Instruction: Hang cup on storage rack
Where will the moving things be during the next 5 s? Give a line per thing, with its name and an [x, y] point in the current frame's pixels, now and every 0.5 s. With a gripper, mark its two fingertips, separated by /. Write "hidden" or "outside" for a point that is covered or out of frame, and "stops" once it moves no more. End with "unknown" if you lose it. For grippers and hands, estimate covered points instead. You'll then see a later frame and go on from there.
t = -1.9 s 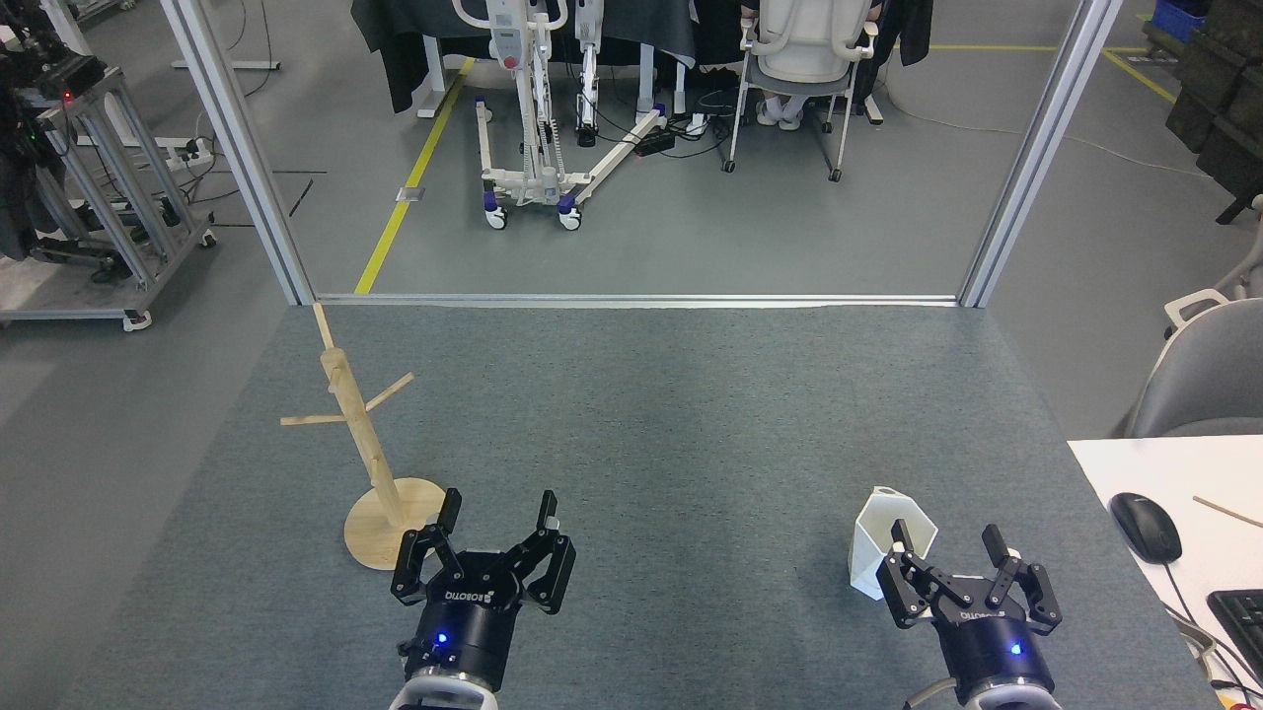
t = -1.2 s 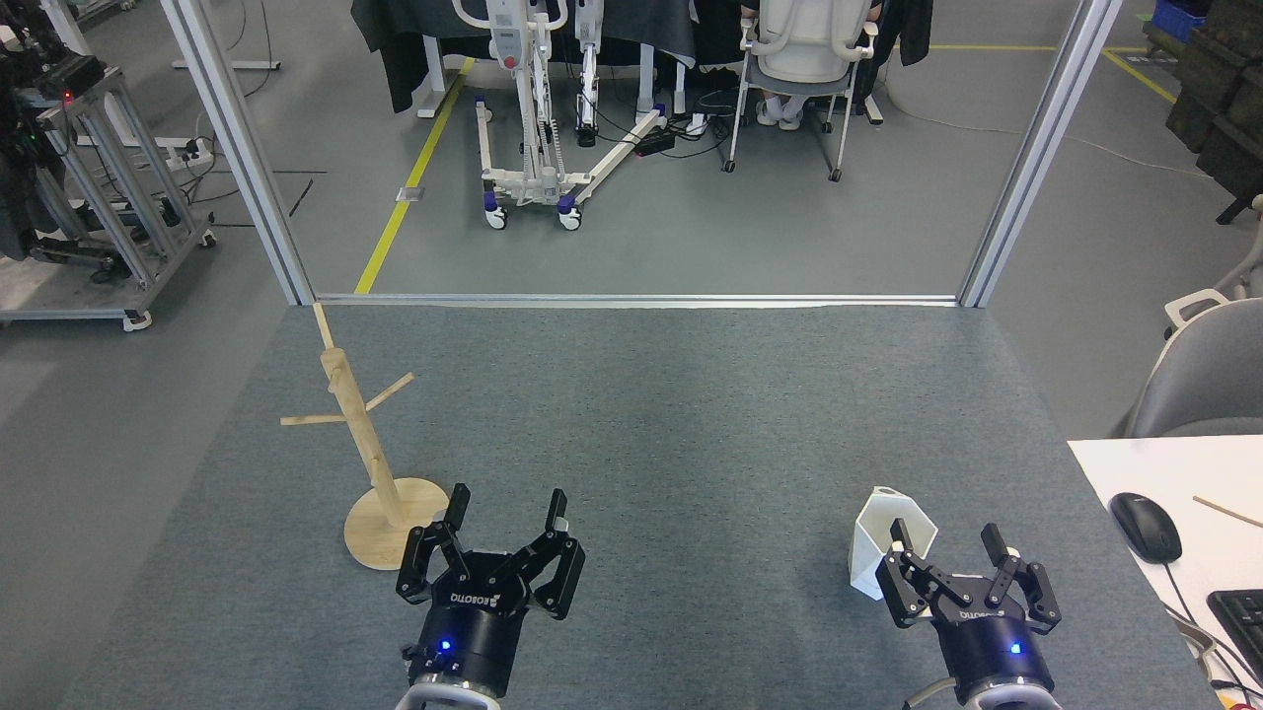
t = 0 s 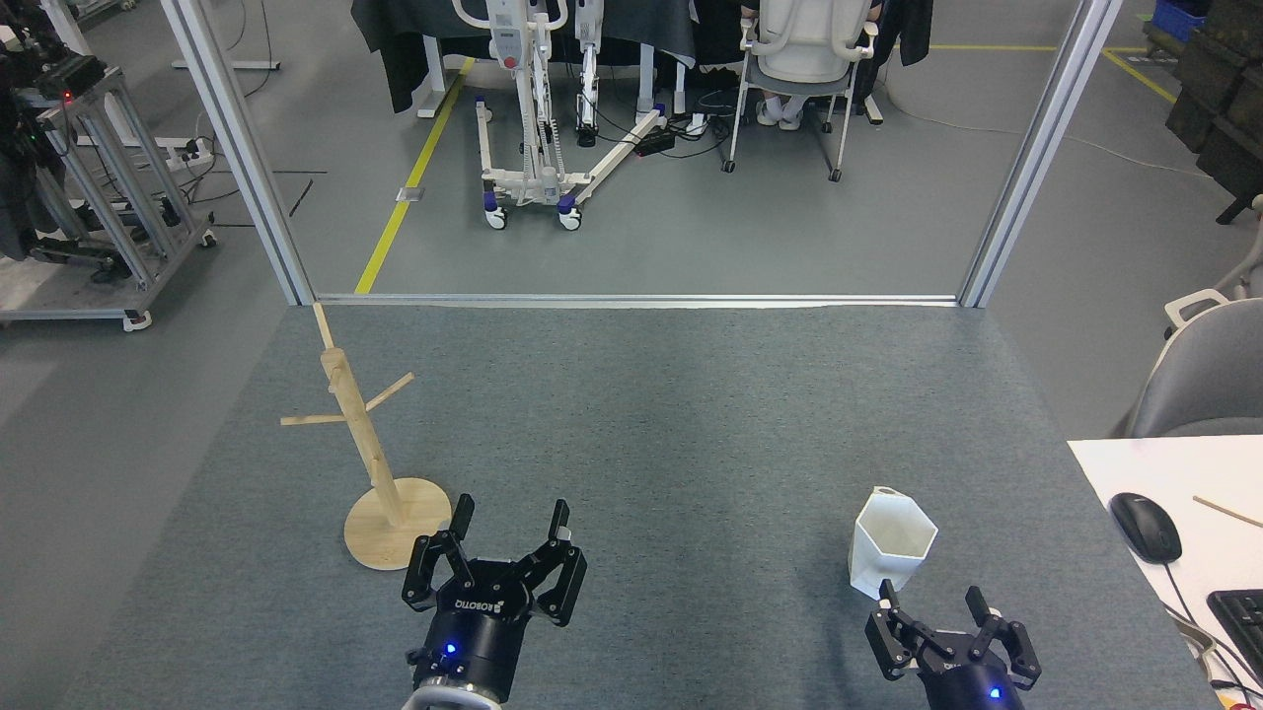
white hexagonal cup: [890, 542] [890, 542] [893, 537] [891, 533] [874, 528] [866, 518] [868, 466] [822, 436] [749, 378] [690, 374] [650, 381]
robot's left gripper: [475, 494]/[561, 500] [474, 495]/[560, 501] [474, 495]/[560, 501] [475, 496]/[561, 501] [475, 493]/[561, 498] [473, 491]/[560, 497] [473, 488]/[560, 494] [484, 494]/[569, 501] [572, 491]/[654, 512] [622, 474]/[698, 508] [583, 453]/[661, 472]
robot's right gripper: [973, 594]/[893, 588] [944, 574]/[868, 572] [935, 560]/[861, 556] [933, 538]/[859, 534] [899, 509]/[841, 509] [862, 492]/[859, 492] [862, 434]/[862, 434] [813, 410]/[813, 410] [737, 338]/[737, 338] [667, 326]/[667, 326] [651, 343]/[651, 343]

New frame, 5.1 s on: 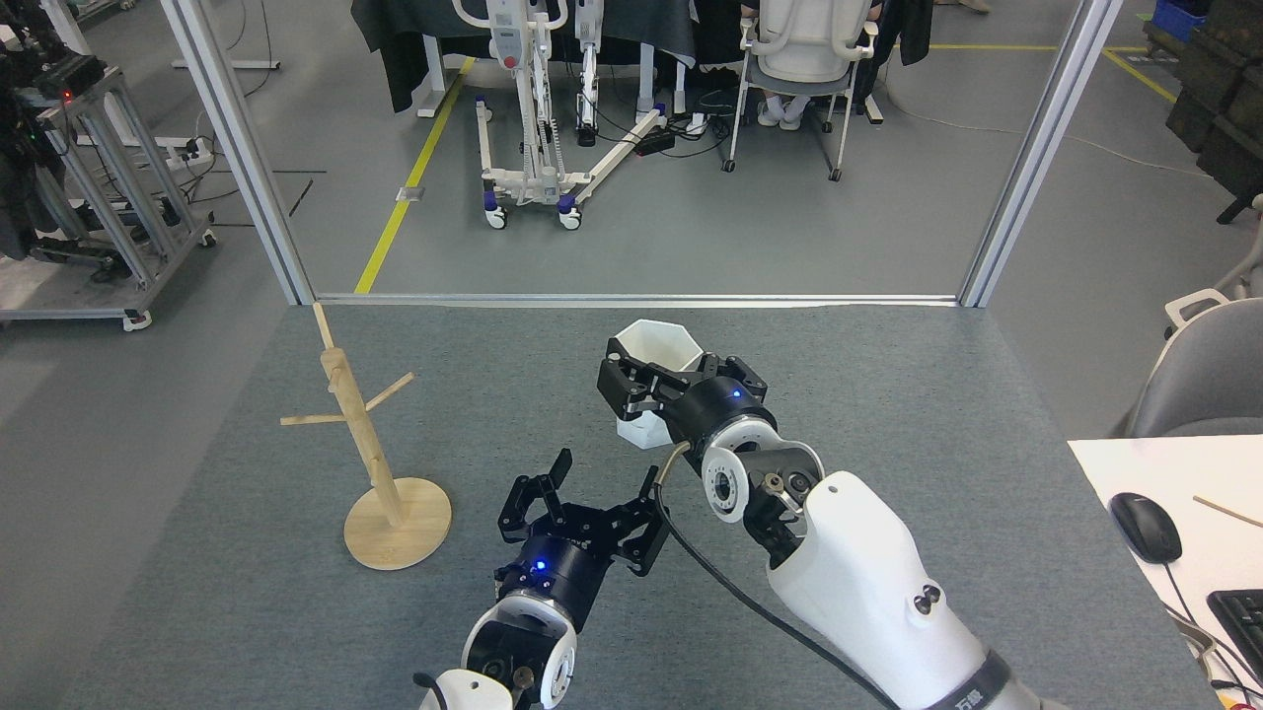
white hexagonal cup: [651, 383] [647, 394] [638, 396] [632, 405] [628, 410] [628, 410] [620, 405] [623, 400] [624, 405] [541, 457] [379, 527]
robot's left gripper: [577, 452]/[656, 468] [586, 442]/[666, 457] [604, 433]/[683, 448] [605, 413]/[681, 427] [624, 411]/[656, 415] [633, 411]/[651, 414] [643, 406]/[651, 408] [647, 402]/[652, 402] [656, 409]/[660, 409] [621, 437]/[624, 437] [409, 520]/[414, 519]
robot's right gripper: [653, 345]/[653, 345] [650, 358]/[650, 358] [636, 360]/[636, 360] [619, 372]/[619, 372] [623, 384]/[623, 384] [657, 389]/[591, 387] [655, 382]/[575, 384] [649, 357]/[567, 359] [686, 264]/[600, 260] [866, 284]/[789, 266] [973, 423]/[890, 416]

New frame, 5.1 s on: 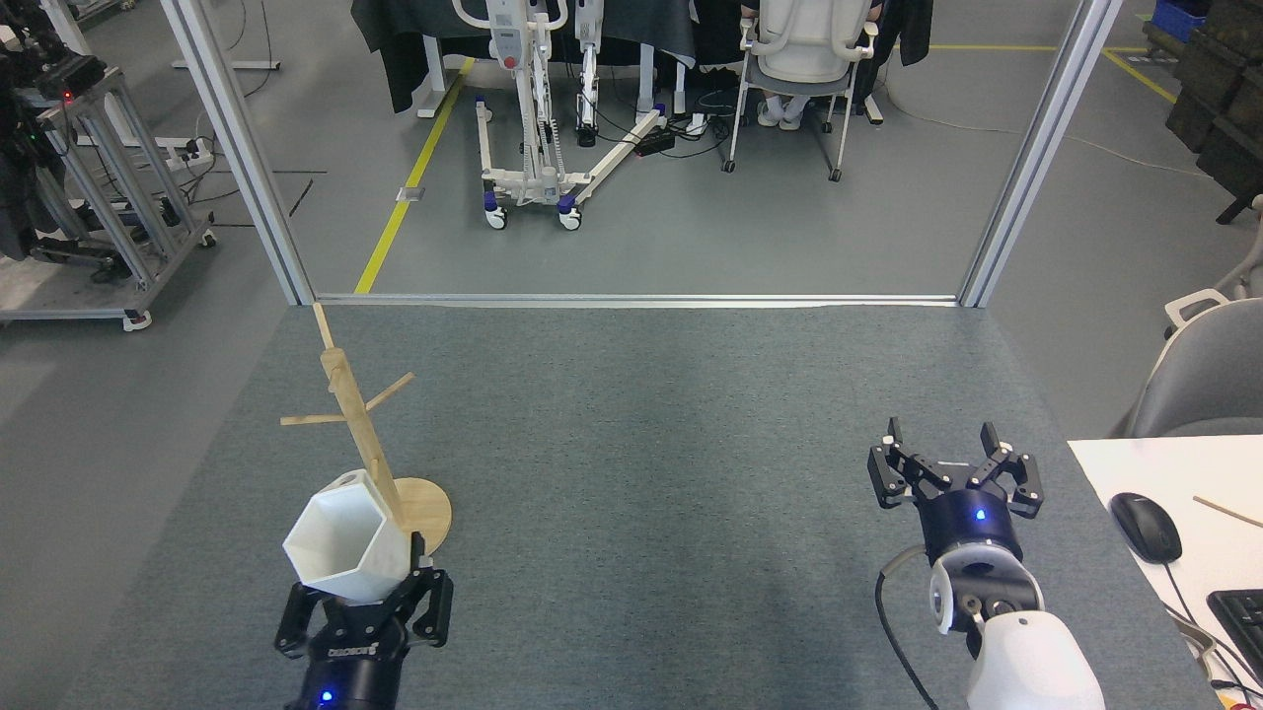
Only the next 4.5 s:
white hexagonal cup: [349, 538] [247, 540] [241, 486] [264, 463] [279, 454] [285, 452] [296, 460] stops
robot's left gripper: [381, 527]/[386, 527] [269, 536]/[274, 535] [261, 487]/[264, 487] [284, 457]/[287, 457] [286, 455]/[301, 456] [253, 458]/[346, 461] [259, 458]/[351, 462] [257, 455]/[354, 457] [391, 472]/[483, 471] [501, 480]/[583, 482]
robot's right gripper: [988, 436]/[904, 432] [1024, 481]/[937, 480] [1018, 495]/[931, 493] [987, 520]/[902, 519] [973, 522]/[888, 522] [973, 516]/[889, 517] [971, 513]/[886, 513] [977, 507]/[891, 505] [1009, 453]/[917, 452] [1032, 502]/[940, 492]

